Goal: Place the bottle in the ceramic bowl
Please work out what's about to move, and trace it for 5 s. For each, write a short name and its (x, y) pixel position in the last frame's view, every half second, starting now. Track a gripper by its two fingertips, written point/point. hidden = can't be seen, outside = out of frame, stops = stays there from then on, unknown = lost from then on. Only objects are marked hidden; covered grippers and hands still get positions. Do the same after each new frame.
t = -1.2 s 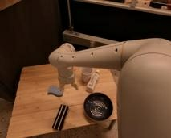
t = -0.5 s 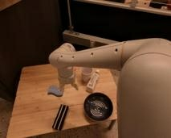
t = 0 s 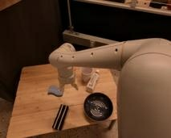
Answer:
robot's right gripper: (61, 89)/(77, 88) (61, 89)/(77, 88) (60, 89)/(77, 88) (58, 87)/(74, 86) (59, 85)/(73, 85) (59, 85)/(73, 85) (68, 81)/(82, 83) (76, 77)/(90, 80) (84, 77)/(97, 82) (87, 78)/(99, 83) (86, 78)/(98, 83)

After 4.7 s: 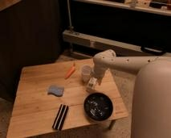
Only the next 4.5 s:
white labeled bottle: (93, 82) (93, 82) (93, 82) (92, 82) (92, 82) (92, 81) (92, 77) (93, 84) (94, 93) (94, 96)
translucent plastic cup: (87, 74) (87, 74) (87, 73) (86, 73) (86, 73) (85, 73) (83, 73) stops
robot's right gripper: (86, 78)/(99, 83) (85, 78)/(97, 83) (84, 80)/(96, 85) (85, 82)/(97, 87) (87, 83)/(92, 85) (89, 83)/(90, 84) (89, 80)/(90, 80) (92, 88)/(93, 89) (93, 96)/(95, 96) (86, 98)/(101, 100)

